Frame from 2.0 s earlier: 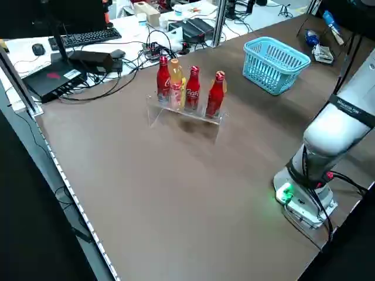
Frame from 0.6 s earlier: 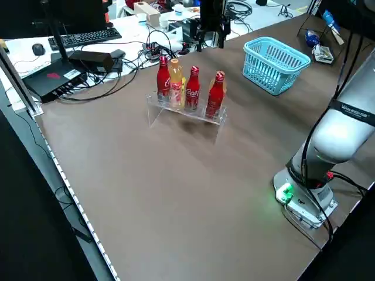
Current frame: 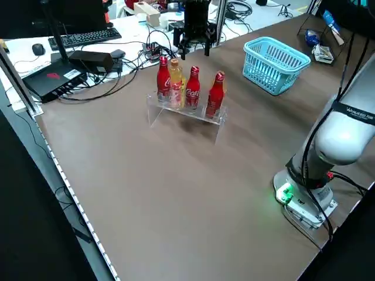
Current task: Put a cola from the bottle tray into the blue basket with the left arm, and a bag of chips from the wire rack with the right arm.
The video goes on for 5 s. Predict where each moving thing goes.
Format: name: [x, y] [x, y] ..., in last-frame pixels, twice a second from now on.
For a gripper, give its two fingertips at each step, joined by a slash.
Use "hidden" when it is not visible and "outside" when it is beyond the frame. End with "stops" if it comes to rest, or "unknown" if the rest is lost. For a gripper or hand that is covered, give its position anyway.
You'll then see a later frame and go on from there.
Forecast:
red cola bottle: [193, 90] [193, 90] [193, 90] [193, 87] [192, 84] [194, 80] [219, 64] [243, 48] [266, 47] [282, 49] [285, 54]
left gripper: [183, 59]/[207, 56] [187, 68]/[207, 65] [190, 76]/[208, 75] [191, 73]/[206, 72] [191, 69]/[203, 69] [193, 64]/[203, 66] [221, 48]/[229, 48] [248, 31]/[254, 30] [271, 31]/[277, 31] [287, 33]/[292, 33] [289, 39]/[294, 39]

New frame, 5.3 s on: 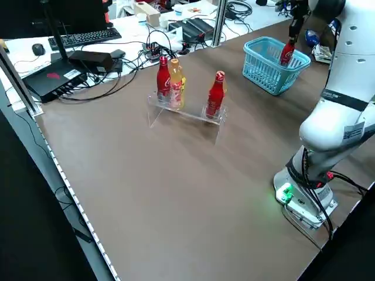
red cola bottle: [287, 57] [282, 63] [278, 69] stops
left gripper: [290, 43]/[295, 43] [285, 49]/[290, 50] [281, 56]/[285, 56] [274, 51]/[280, 51] [265, 39]/[273, 36] [255, 26]/[267, 22] [242, 22]/[258, 19] [231, 18]/[250, 16] [228, 14]/[247, 12] [224, 10]/[243, 8] [221, 10]/[239, 8]
right gripper: outside outside outside outside outside [279, 32]/[282, 33] [275, 36]/[278, 37] [272, 39]/[275, 39] outside outside outside

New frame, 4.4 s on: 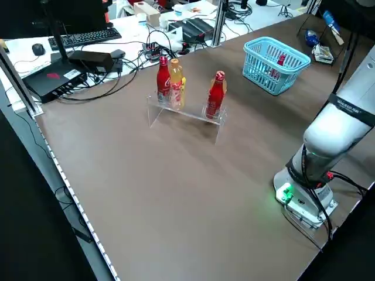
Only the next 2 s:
left gripper: [225, 11]/[244, 8] [222, 10]/[240, 8] [219, 10]/[236, 7] stops

